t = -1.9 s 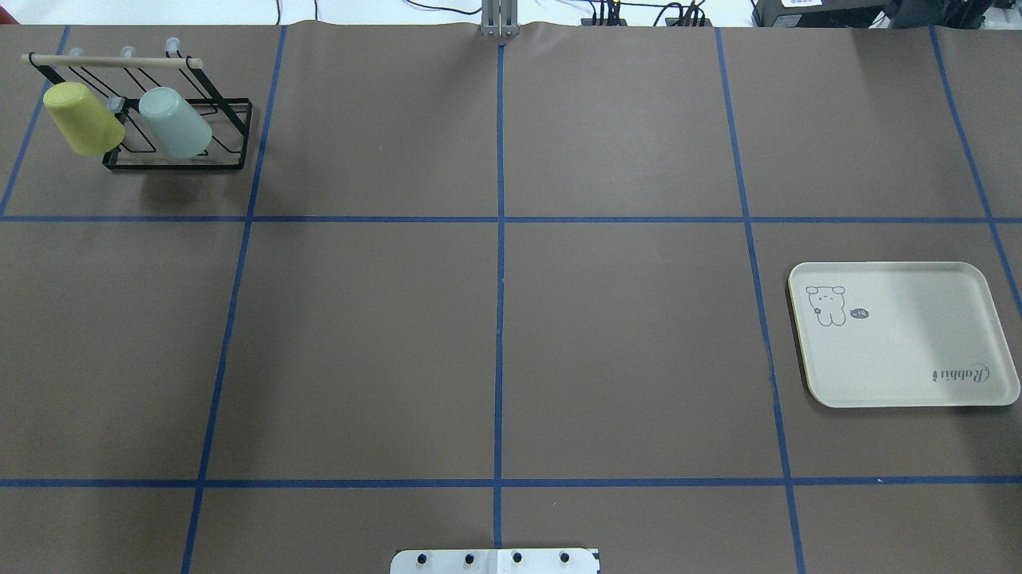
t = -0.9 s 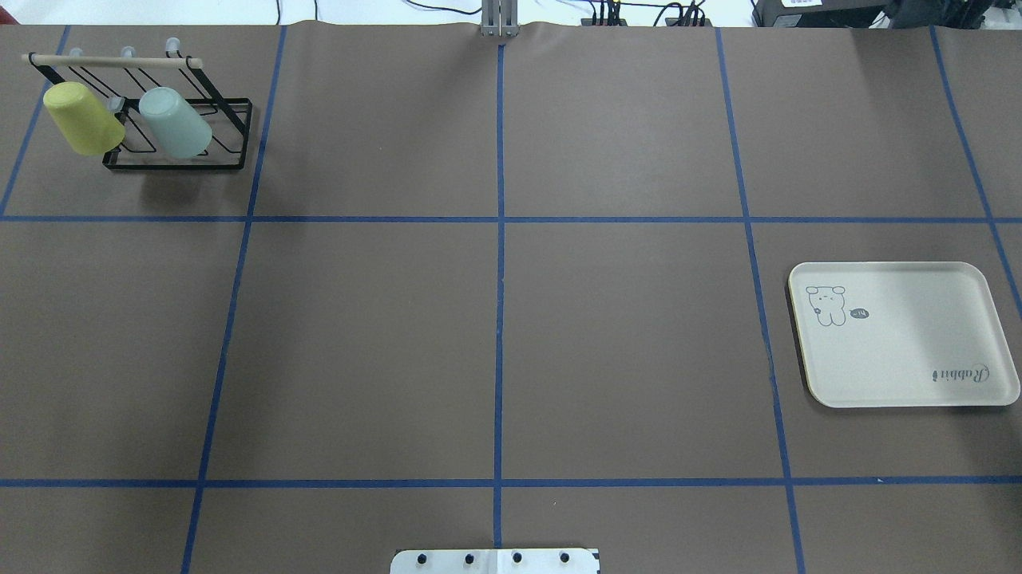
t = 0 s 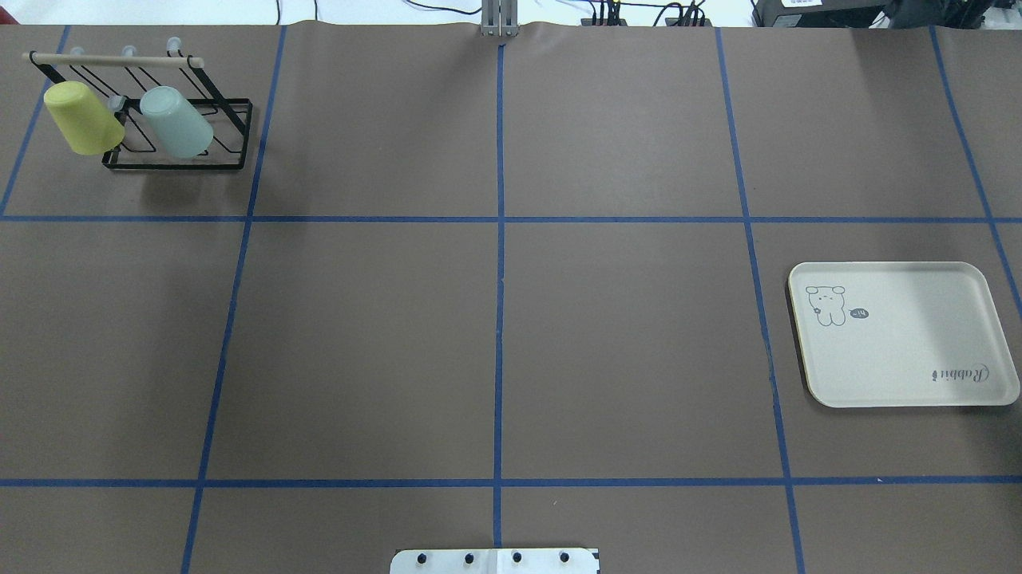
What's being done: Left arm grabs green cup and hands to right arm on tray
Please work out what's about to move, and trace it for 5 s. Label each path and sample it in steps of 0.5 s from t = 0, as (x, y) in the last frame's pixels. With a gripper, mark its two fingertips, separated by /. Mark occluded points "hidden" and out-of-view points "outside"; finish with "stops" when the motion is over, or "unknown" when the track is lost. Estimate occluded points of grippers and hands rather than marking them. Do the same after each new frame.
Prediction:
pale green cup: (176, 121) (176, 121) (176, 121) (176, 121) (176, 121) (176, 121) (179, 116) (157, 80) (151, 64) (180, 65) (256, 79)
robot's left gripper: outside (31, 47)/(92, 55) (112, 72)/(173, 81) (136, 95)/(195, 104) (141, 107)/(199, 116) (148, 113)/(194, 120) (151, 102)/(192, 109) (122, 62)/(166, 69) (95, 47)/(144, 51) (138, 55)/(184, 48) (228, 83)/(265, 60)
robot's right gripper: outside outside outside outside outside outside outside outside outside outside (948, 122)/(994, 148)

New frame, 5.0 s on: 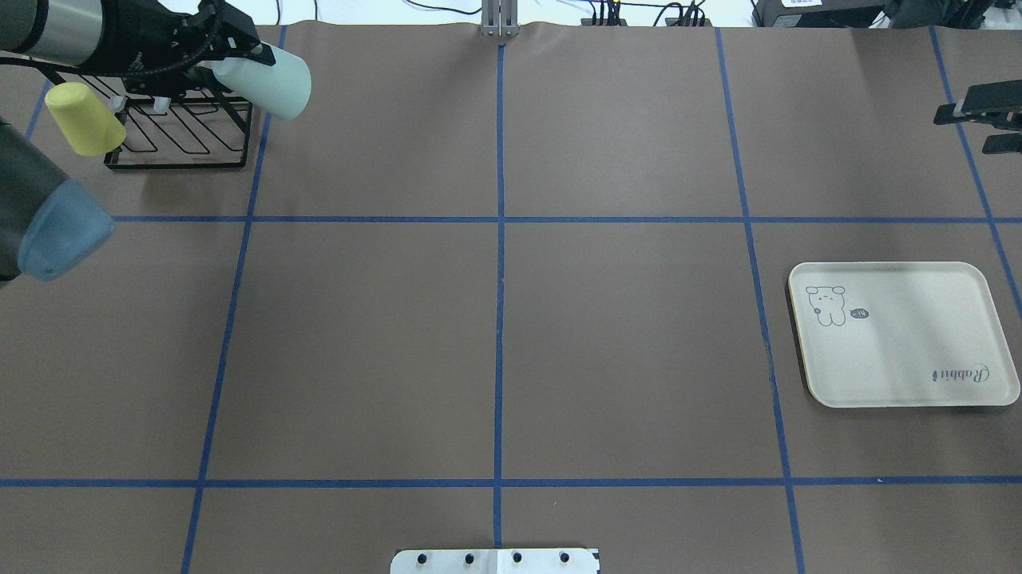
pale green cup: (263, 80) (375, 132) (436, 162) (491, 189) (534, 208) (544, 207) (548, 206) (553, 211) (558, 220) (564, 226) (567, 226)
robot's left gripper: (237, 85)/(273, 60) (347, 137)/(377, 106) (426, 182)/(456, 155) (472, 206)/(505, 174) (501, 216)/(534, 176) (513, 213)/(546, 168) (512, 213)/(544, 169) (517, 216)/(550, 172) (521, 228)/(555, 185) (525, 238)/(559, 195) (528, 242)/(562, 200)
robot's right gripper: (937, 117)/(982, 145) (841, 78)/(865, 123) (750, 89)/(759, 134) (706, 108)/(697, 154) (709, 142)/(678, 181) (701, 178)/(653, 215) (690, 194)/(638, 232) (647, 188)/(605, 229) (649, 169)/(606, 214) (642, 149)/(598, 198) (634, 146)/(595, 194)

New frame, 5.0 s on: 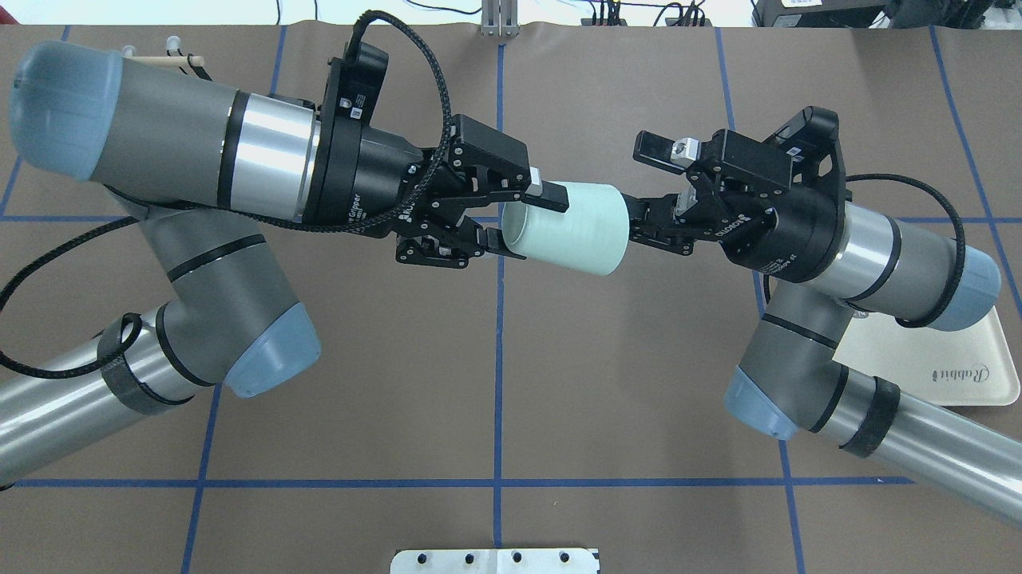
pale green cup: (567, 226) (567, 226) (574, 215) (595, 210) (621, 189) (720, 137) (821, 147) (912, 195) (947, 250) (951, 286) (929, 305)
robot's left gripper: (528, 243)/(562, 200) (528, 243)/(562, 201) (527, 244)/(562, 200) (510, 246)/(558, 187) (493, 242)/(540, 185) (417, 198)/(466, 152) (267, 170)/(328, 154) (70, 168)/(134, 183) outside outside outside
robot's right gripper: (633, 146)/(595, 193) (621, 165)/(594, 200) (602, 187)/(592, 200) (611, 193)/(610, 194) (635, 170)/(635, 171) (723, 112)/(723, 114) (813, 127)/(814, 128) (896, 187)/(897, 187) (933, 251)/(935, 251) (927, 287)/(929, 287) (909, 299)/(922, 298)

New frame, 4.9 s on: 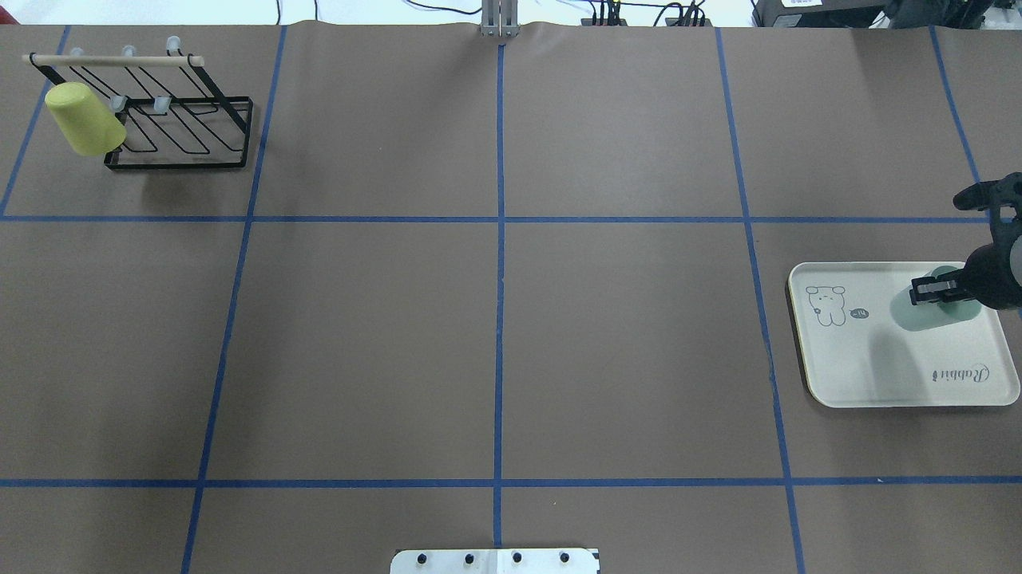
pale green cup: (936, 300) (912, 318) stops
robot's right gripper: (916, 298)/(921, 297) (895, 297)/(941, 292) (925, 272)/(990, 263) outside outside outside outside outside outside outside outside

